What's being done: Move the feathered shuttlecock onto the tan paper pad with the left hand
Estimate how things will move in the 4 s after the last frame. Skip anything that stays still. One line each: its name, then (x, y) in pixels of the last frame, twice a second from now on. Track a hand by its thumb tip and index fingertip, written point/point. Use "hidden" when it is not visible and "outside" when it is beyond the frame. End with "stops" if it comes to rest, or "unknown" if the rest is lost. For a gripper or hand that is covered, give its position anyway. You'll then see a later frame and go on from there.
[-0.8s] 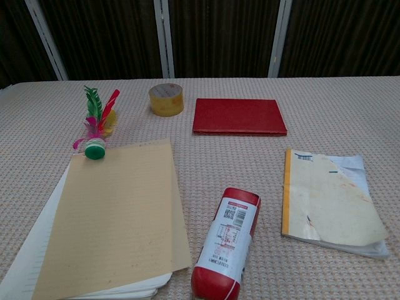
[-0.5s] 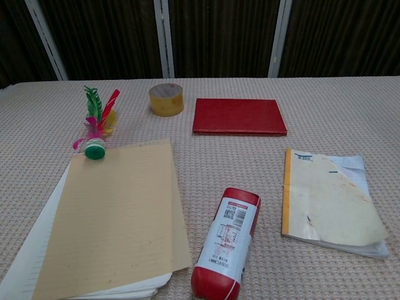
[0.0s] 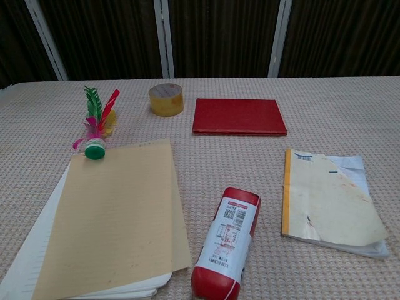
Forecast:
feathered shuttlecock: (97, 125) (97, 125) (97, 125) (99, 126) (102, 125) (108, 109) (130, 134) (133, 158) (131, 160)
left robot hand: outside (29, 104)/(42, 59) (76, 118)/(97, 89) (84, 122)/(102, 99) (96, 124)/(109, 107) (96, 113)/(109, 95) (116, 121)/(130, 109) (131, 133)/(146, 124) (117, 129)/(154, 87)

